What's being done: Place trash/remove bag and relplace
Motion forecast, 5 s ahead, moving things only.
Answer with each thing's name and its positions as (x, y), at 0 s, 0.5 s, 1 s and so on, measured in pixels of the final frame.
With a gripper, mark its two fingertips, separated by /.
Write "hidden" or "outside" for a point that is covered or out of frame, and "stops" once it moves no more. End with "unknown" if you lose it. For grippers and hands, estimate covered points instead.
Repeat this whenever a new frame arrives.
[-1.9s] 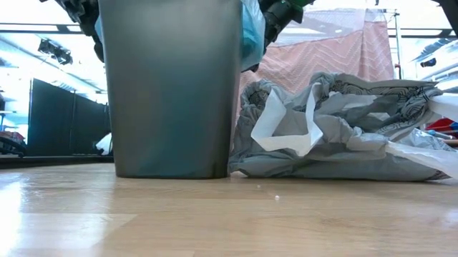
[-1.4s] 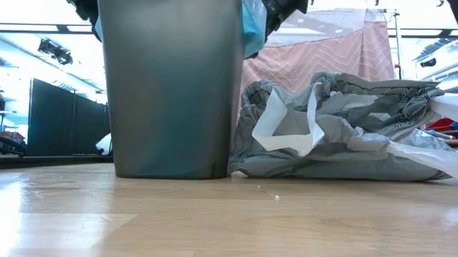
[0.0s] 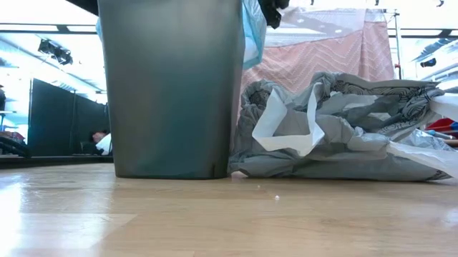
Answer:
light blue trash bag: (182, 21) (179, 21) (179, 21) (179, 21) (177, 19) (175, 17) (175, 16) (175, 16) (175, 16) (176, 16) (182, 18)
robot's left gripper: (122, 26)/(111, 21) (112, 24)/(99, 16) (114, 4)/outside (107, 16)/(92, 4) outside outside outside outside outside outside (118, 33)/(118, 33)
robot's right gripper: (244, 9)/(244, 27) (241, 12)/(242, 29) (241, 12)/(242, 28) (241, 11)/(242, 28) (240, 6)/(241, 24) (239, 5)/(240, 16) (235, 17)/(235, 17) (229, 20)/(229, 20) (227, 32)/(227, 32) (228, 36)/(228, 36) (228, 36)/(228, 36)

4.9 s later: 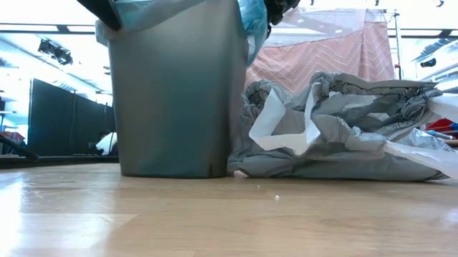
light blue trash bag: (182, 18) (182, 19) (182, 19) (181, 19) (181, 18) (181, 18) (181, 20) (182, 22) (182, 24) (183, 26) (184, 27)
robot's left gripper: (117, 29)/(117, 29) (122, 40)/(122, 39) (126, 37)/(125, 36) (130, 33)/(129, 32) (122, 28)/(121, 27) (127, 11)/(127, 11) (114, 46)/(114, 46) (117, 51)/(117, 51) (113, 51)/(113, 51) (122, 38)/(122, 38) (121, 57)/(121, 57)
robot's right gripper: (228, 36)/(228, 36) (232, 10)/(232, 10) outside (253, 34)/(253, 34) (254, 33)/(254, 33) (254, 33)/(254, 33) (253, 45)/(253, 45) (256, 55)/(256, 55) (257, 58)/(257, 58) (258, 59)/(258, 59) (258, 63)/(258, 63)

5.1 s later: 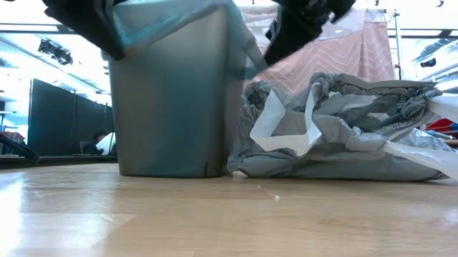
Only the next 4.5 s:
dark grey trash bin: (176, 85) (178, 86) (183, 89) stops
light blue trash bag: (184, 28) (185, 32) (188, 39) (187, 40) (184, 37) stops
robot's left gripper: (120, 58)/(120, 58) (116, 74)/(116, 74) (121, 88)/(120, 88) (108, 92)/(108, 92) (108, 59)/(107, 59) (110, 33)/(110, 33) outside outside outside outside
robot's right gripper: (260, 66)/(260, 66) (260, 70)/(260, 70) (266, 92)/(266, 92) (261, 89)/(261, 89) (270, 70)/(264, 82) (275, 2)/(268, 25) outside/(289, 1) outside outside outside

